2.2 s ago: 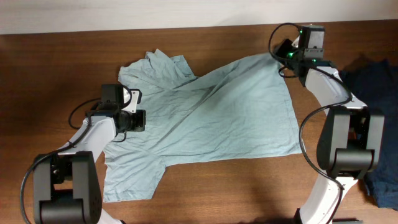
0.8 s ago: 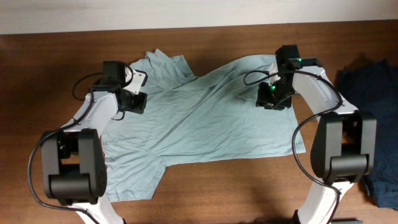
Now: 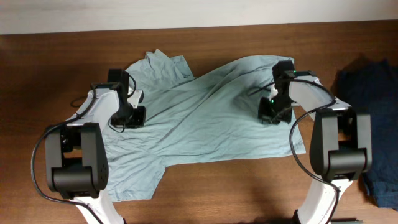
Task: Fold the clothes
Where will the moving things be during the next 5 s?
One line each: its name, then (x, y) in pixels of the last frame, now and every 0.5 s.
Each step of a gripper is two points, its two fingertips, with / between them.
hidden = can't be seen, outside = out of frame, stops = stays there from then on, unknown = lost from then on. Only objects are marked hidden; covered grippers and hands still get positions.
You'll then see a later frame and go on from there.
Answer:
light blue t-shirt: (197, 121) (196, 126) (195, 128) (195, 128) (193, 125) (189, 122) (185, 119) (182, 118) (180, 119) (182, 122) (182, 122)
robot's left gripper: (137, 126)/(137, 126) (134, 153)/(134, 153) (127, 83)/(127, 83) (141, 79)/(141, 79) (136, 75)/(136, 75) (96, 72)/(96, 72) (113, 60)/(115, 60) (156, 64)/(157, 64) (149, 59)/(149, 59) (138, 44)/(146, 48) (136, 51)/(146, 54)
robot's right gripper: (264, 126)/(264, 126) (271, 144)/(271, 144) (268, 118)/(273, 120) (263, 117)/(266, 117) (263, 117)/(266, 118) (263, 115)/(266, 116) (268, 135)/(268, 135) (267, 143)/(267, 143) (277, 167)/(278, 167) (280, 154)/(280, 154) (281, 97)/(286, 98)

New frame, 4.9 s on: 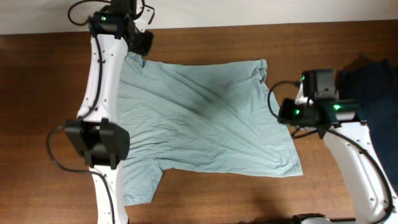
light blue t-shirt: (182, 122) (182, 122) (182, 122) (182, 122) (183, 121) (184, 121) (184, 120) (189, 116) (192, 114) stops
robot's left gripper: (136, 42)/(147, 46) (132, 75)/(140, 75) (133, 123)/(138, 122) (146, 145)/(149, 145) (149, 154)/(150, 153) (149, 153)/(151, 153) (149, 153)/(151, 153) (149, 153)/(151, 152) (149, 153)/(151, 152) (131, 123)/(143, 121) (122, 105)/(127, 105)
robot's right gripper: (283, 112)/(286, 113) (262, 64)/(267, 65) (248, 64)/(253, 65) (247, 72)/(250, 73) (270, 49)/(273, 50) (268, 60)/(275, 62) (263, 70)/(272, 73) (275, 44)/(287, 49) (277, 65)/(292, 71) (295, 65)/(318, 72) (277, 110)/(284, 113)

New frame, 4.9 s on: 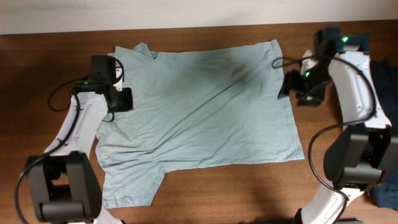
robot's left gripper: (118, 103)/(124, 102) (131, 112)/(133, 112) (131, 112)/(133, 112) (117, 94)/(123, 95) (72, 111)/(83, 110) (98, 155)/(108, 150) (127, 191)/(135, 185) (124, 200)/(138, 186) (130, 197)/(138, 189) (141, 193)/(141, 193) (136, 169)/(136, 169)
robot's right gripper: (278, 100)/(293, 106) (272, 140)/(272, 140) (284, 151)/(284, 151) (291, 104)/(315, 114) (291, 103)/(322, 113) (288, 107)/(319, 117) (285, 111)/(315, 121) stops

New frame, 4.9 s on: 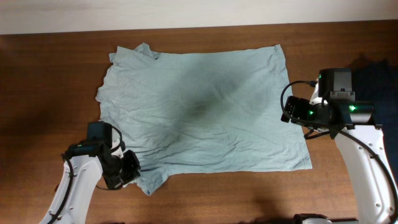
robot's left gripper: (137, 173)/(137, 173) (131, 152)/(131, 152) (125, 142)/(137, 137) (125, 160)/(138, 153) (138, 156)/(138, 156) (144, 137)/(144, 137) (139, 141)/(149, 135) (123, 154)/(133, 146) (116, 157)/(127, 147) (120, 148)/(122, 146) (113, 131)/(119, 126)

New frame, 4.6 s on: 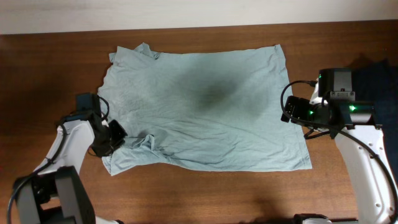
robot's left gripper: (118, 144)/(121, 142) (109, 130)/(120, 121) (102, 105)/(118, 100) (122, 115)/(145, 112) (122, 111)/(145, 110) (122, 110)/(145, 109) (122, 110)/(145, 109) (122, 110)/(145, 109) (122, 110)/(145, 109) (117, 110)/(141, 109) (115, 150)/(138, 135)
robot's right gripper: (285, 111)/(315, 120) (285, 111)/(315, 120) (281, 111)/(311, 121) (281, 119)/(310, 131) (311, 126)/(322, 157) (298, 151)/(303, 181) (292, 155)/(297, 180) (286, 153)/(290, 165) (290, 167)/(291, 169) (293, 156)/(293, 156) (289, 144)/(289, 144)

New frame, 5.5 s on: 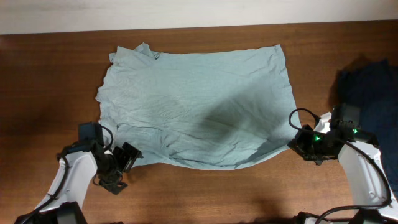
light blue t-shirt: (198, 109) (198, 109) (198, 109) (198, 109) (198, 108) (197, 101) (197, 98) (197, 95) (197, 94) (197, 91) (197, 90)
robot's left gripper: (125, 182)/(140, 156) (119, 171)/(129, 150) (118, 162)/(127, 142) (127, 157)/(128, 156) (126, 157)/(127, 156) (118, 144)/(118, 143) (114, 135)/(115, 134) (116, 134)/(116, 133) (122, 130)/(122, 129) (119, 111)/(119, 110) (119, 111)/(120, 108)
robot's right gripper: (289, 144)/(289, 144) (290, 144)/(290, 144) (290, 145)/(290, 145) (290, 145)/(290, 145) (300, 145)/(300, 146) (304, 129)/(305, 129) (291, 116)/(291, 116) (290, 107)/(290, 107) (289, 107)/(289, 107) (288, 103)/(288, 103) (286, 93)/(289, 95)

